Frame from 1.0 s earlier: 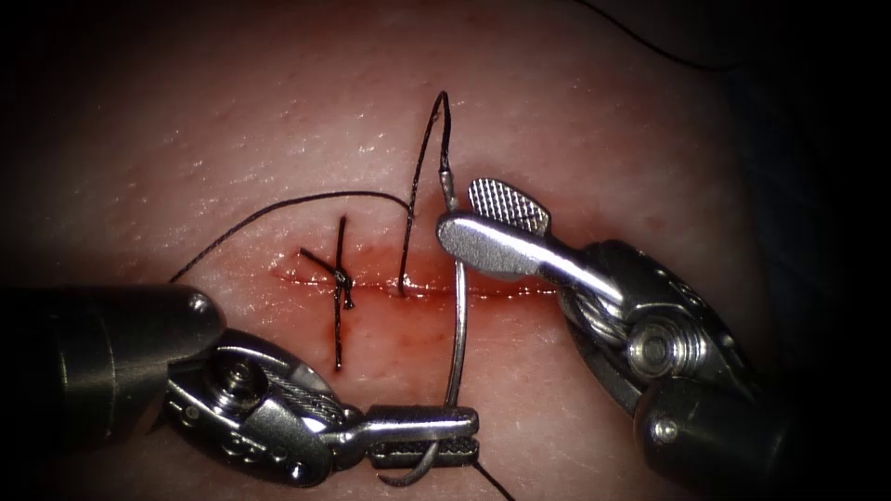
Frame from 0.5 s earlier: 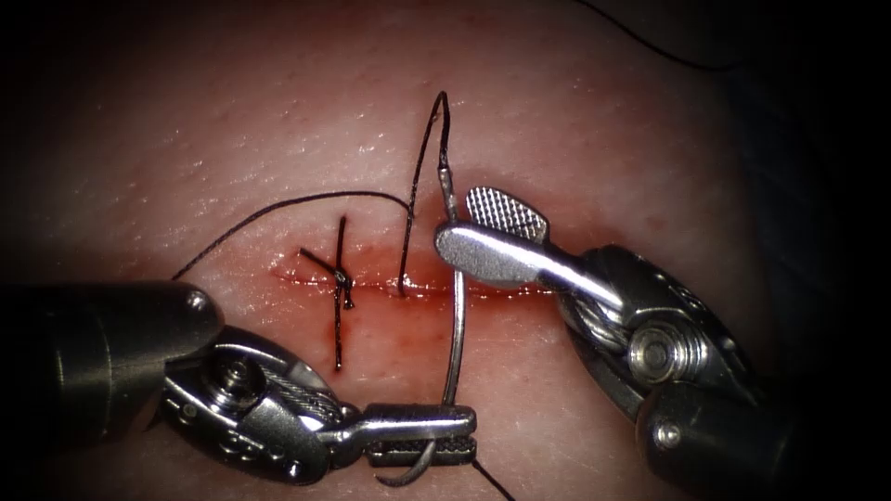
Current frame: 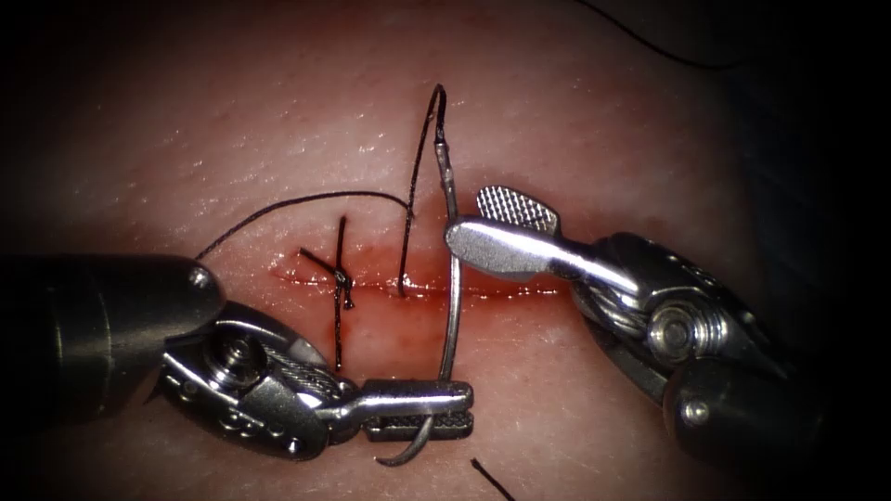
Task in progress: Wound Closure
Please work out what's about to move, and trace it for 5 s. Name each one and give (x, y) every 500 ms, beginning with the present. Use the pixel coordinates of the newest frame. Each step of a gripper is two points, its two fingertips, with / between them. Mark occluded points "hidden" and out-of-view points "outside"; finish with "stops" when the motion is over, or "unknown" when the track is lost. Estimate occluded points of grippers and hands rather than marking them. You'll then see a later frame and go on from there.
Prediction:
curved suture needle: (452, 309) (457, 303) (462, 308) (466, 313) (466, 316) (466, 316) (481, 309) (492, 296) (512, 279) (530, 284) (524, 323)
black suture thread: (388, 192) (392, 192) (394, 192) (394, 193) (394, 193) (393, 193) (398, 192) (403, 190) (411, 187) (409, 192) (396, 206)
left gripper: (471, 394)/(472, 424) (480, 383)/(480, 412) (486, 386)/(485, 412) (490, 391)/(489, 416) (490, 392)/(489, 419) (489, 391)/(487, 417) (448, 327)/(473, 424) (437, 309)/(470, 418) (435, 298)/(470, 411) (447, 306)/(470, 395) (451, 325)/(455, 357)
right gripper: (448, 234)/(480, 196) (452, 252)/(481, 217) (428, 250)/(461, 216) (412, 250)/(445, 212) (411, 246)/(445, 206) (406, 241)/(415, 227) (423, 236)/(431, 225) (435, 221)/(443, 209) (458, 197)/(466, 184) (481, 187)/(490, 168) (477, 209)/(487, 181)

